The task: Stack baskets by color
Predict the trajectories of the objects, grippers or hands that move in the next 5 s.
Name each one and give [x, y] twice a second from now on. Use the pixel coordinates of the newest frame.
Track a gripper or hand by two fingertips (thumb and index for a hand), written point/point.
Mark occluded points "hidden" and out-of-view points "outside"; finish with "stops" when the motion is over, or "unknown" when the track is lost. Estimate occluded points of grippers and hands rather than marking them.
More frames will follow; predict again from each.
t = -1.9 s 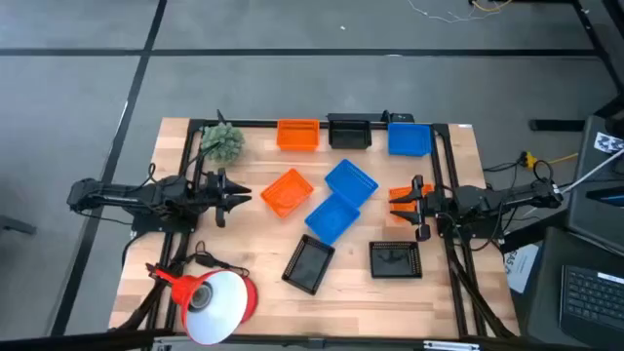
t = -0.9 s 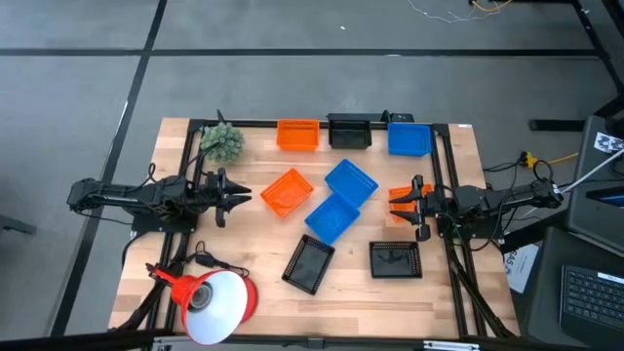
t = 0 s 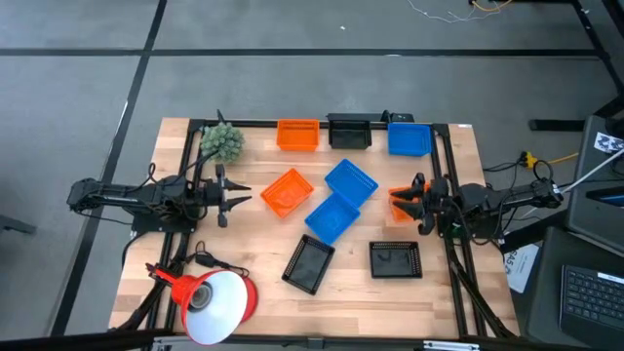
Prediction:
orange basket: [287, 192] [287, 192] [287, 192] [287, 192] [287, 192] [287, 192] [296, 184] [305, 176] [297, 136] stops
robot's left gripper: [252, 189]/[252, 196] [251, 187]/[251, 193] [251, 176]/[253, 180] [277, 166]/[281, 169] [280, 172]/[283, 176] [278, 178]/[281, 182] [277, 188]/[279, 191] [301, 164]/[301, 164] [289, 124]/[289, 124] [290, 117]/[290, 117] [295, 116]/[295, 116]
robot's right gripper: [392, 200]/[392, 193] [401, 192]/[398, 186] [408, 205]/[404, 196] [399, 211]/[397, 203] stops

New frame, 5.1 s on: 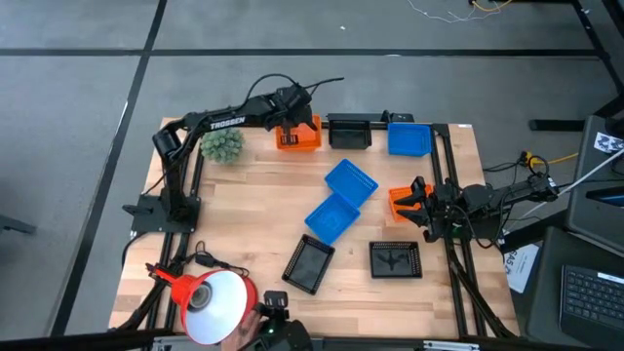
hand on the left: [263, 323]/[256, 309] [263, 322]/[257, 307] [269, 328]/[263, 313] [273, 331]/[266, 316] [269, 323]/[262, 307] [273, 323]/[267, 307] outside outside outside outside outside
robot's left gripper: [295, 115]/[295, 116] [295, 111]/[295, 115] [298, 105]/[300, 109] [303, 115]/[303, 118] [300, 106]/[301, 109] [301, 115]/[301, 118] [312, 112]/[312, 114] [301, 157]/[301, 160] [279, 170]/[279, 170] [269, 172]/[269, 172] [270, 173]/[271, 175]
robot's right gripper: [396, 212]/[394, 203] [395, 213]/[393, 204] [395, 213]/[393, 204] [395, 213]/[393, 204] [395, 213]/[393, 205] [394, 213]/[392, 205] [394, 213]/[392, 205] [401, 207]/[399, 198] [404, 199]/[407, 192] [415, 202]/[421, 197] [405, 199]/[409, 192]

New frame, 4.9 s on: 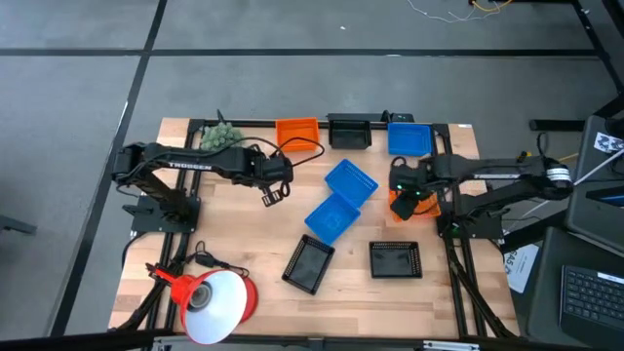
orange basket: [412, 203] [413, 203] [408, 199] [403, 196] [353, 184] [304, 173] stops
robot's left gripper: [271, 173]/[271, 174] [269, 171]/[272, 177] [268, 170]/[270, 175] [265, 164]/[268, 170] [247, 159]/[250, 164] [244, 154]/[248, 159] [244, 154]/[248, 159] [244, 156]/[248, 161] [245, 159]/[249, 164] stops
robot's right gripper: [405, 200]/[410, 194] [409, 191]/[411, 183] [402, 193]/[404, 187] [404, 180]/[404, 180] [341, 159]/[341, 159] [306, 160]/[306, 159] [301, 159]/[302, 153] [350, 180]/[351, 173] [359, 178]/[362, 172] [365, 178]/[368, 173] [360, 175]/[363, 170]

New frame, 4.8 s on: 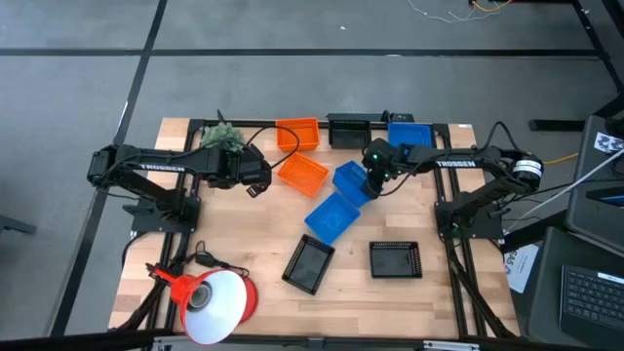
blue basket: [357, 183] [367, 172] [377, 161] [387, 149] [398, 141] [409, 132] [409, 128] [403, 127] [398, 128] [396, 131] [396, 135]
blue basket: [409, 139] [409, 139] [409, 139] [409, 139] [409, 139] [409, 139] [409, 139] [405, 140] [400, 141] stops
hand on the right: outside outside outside outside outside [482, 343]/[490, 336] [469, 336]/[475, 325] [458, 328]/[463, 314] [457, 328]/[464, 315] outside outside
robot's right gripper: [366, 181]/[369, 175] [360, 174]/[363, 168] [364, 180]/[366, 176] [399, 137]/[399, 136] [426, 115]/[426, 115] [423, 121]/[423, 121] [419, 119]/[419, 119] [414, 116]/[414, 116] [402, 118]/[402, 118] [401, 121]/[401, 121] [398, 125]/[401, 120]

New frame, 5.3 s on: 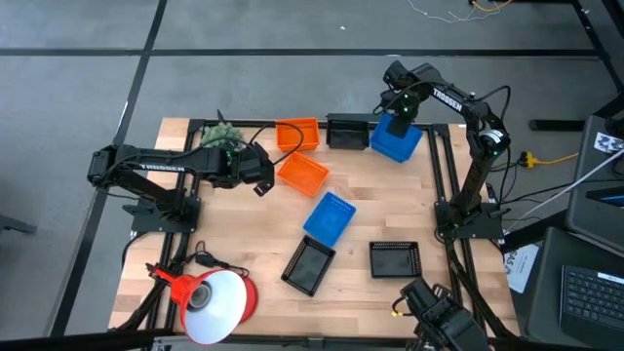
robot's right gripper: [401, 129]/[404, 123] [399, 118]/[404, 112] [403, 119]/[406, 114] [404, 123]/[407, 117] [387, 165]/[390, 160] [400, 159]/[403, 154] [397, 159]/[401, 155] [361, 182]/[363, 177] [346, 216]/[344, 210] [346, 231]/[343, 225] [349, 233]/[347, 230]

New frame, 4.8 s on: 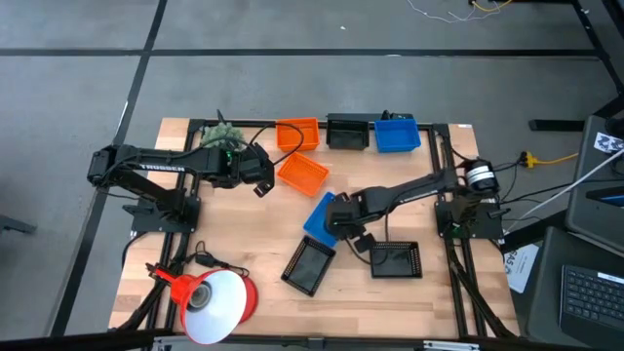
blue basket: [330, 219] [346, 208] [408, 139] [403, 133] [398, 128] [395, 131] [393, 135] stops
robot's right gripper: [347, 232]/[343, 226] [359, 220]/[359, 220] [403, 158]/[403, 158] [396, 142]/[396, 142] [400, 144]/[400, 144] [396, 149]/[396, 145] [400, 149]/[401, 142] [394, 206]/[396, 201] [402, 236]/[403, 230] [394, 244]/[395, 238] [389, 249]/[390, 243]

